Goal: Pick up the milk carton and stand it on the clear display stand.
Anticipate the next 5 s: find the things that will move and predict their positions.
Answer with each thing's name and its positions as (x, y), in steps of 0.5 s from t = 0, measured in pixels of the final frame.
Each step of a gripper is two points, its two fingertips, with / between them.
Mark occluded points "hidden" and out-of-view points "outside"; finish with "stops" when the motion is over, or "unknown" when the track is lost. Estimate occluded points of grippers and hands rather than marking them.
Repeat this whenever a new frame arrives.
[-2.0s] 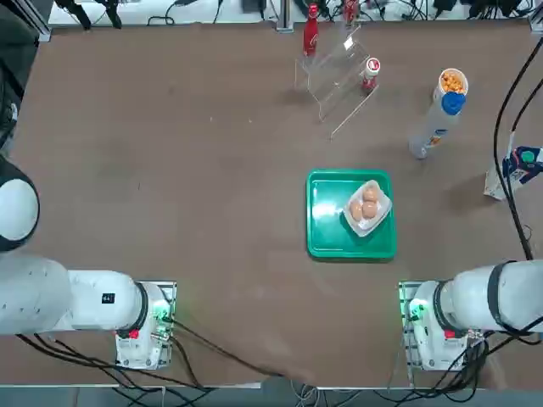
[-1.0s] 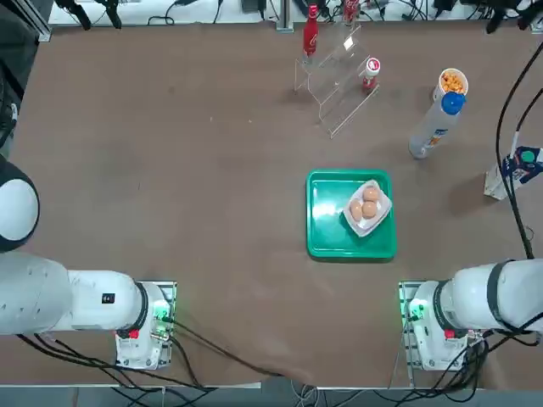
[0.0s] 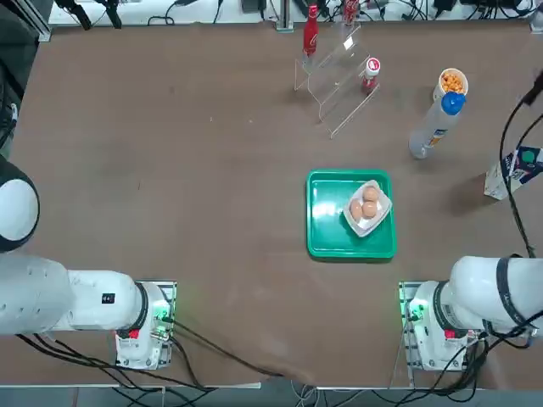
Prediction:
blue and white milk carton: (515, 172) (515, 172) (515, 172) (515, 172) (515, 172) (515, 172) (515, 172) (515, 172) (516, 170) (517, 169) (517, 129)
right gripper: (526, 103)/(541, 92) (524, 138)/(541, 120) (528, 157)/(536, 132) (524, 167)/(532, 139) (522, 170)/(529, 143) (522, 174)/(528, 147) (522, 182)/(523, 153) (523, 181)/(522, 153) (523, 179)/(521, 155) (524, 177)/(521, 157) (526, 136)/(520, 116)

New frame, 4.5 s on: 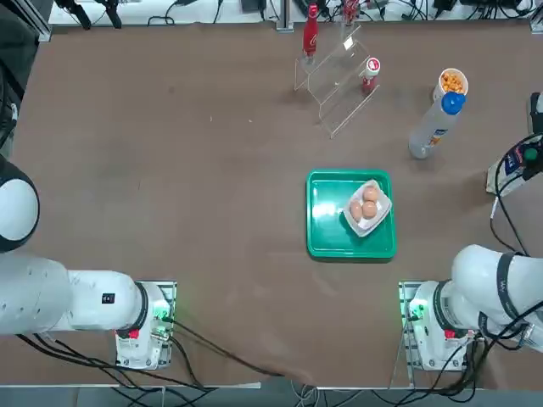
blue and white milk carton: (517, 169) (517, 129) (517, 89) (495, 53) (463, 34) (430, 37) (398, 40) (380, 46) (370, 49) (362, 50) (355, 51)
right gripper: (524, 177)/(521, 157) (526, 136)/(520, 116) (527, 95)/(520, 76) (504, 58)/(495, 40) (474, 36)/(468, 20) (437, 34)/(439, 23) (400, 32)/(409, 26) (378, 37)/(392, 31) (366, 39)/(382, 34) (358, 43)/(374, 37) (351, 47)/(367, 39)

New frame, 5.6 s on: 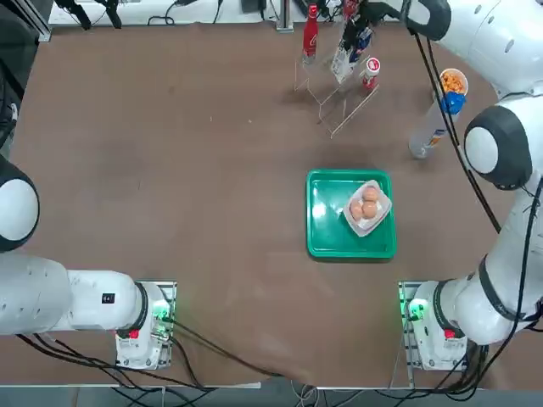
right gripper: (346, 47)/(363, 39) (344, 44)/(364, 33) (345, 32)/(364, 21) (346, 17)/(365, 6) outside outside outside outside outside (505, 14)/(537, 12) (491, 24)/(524, 21)

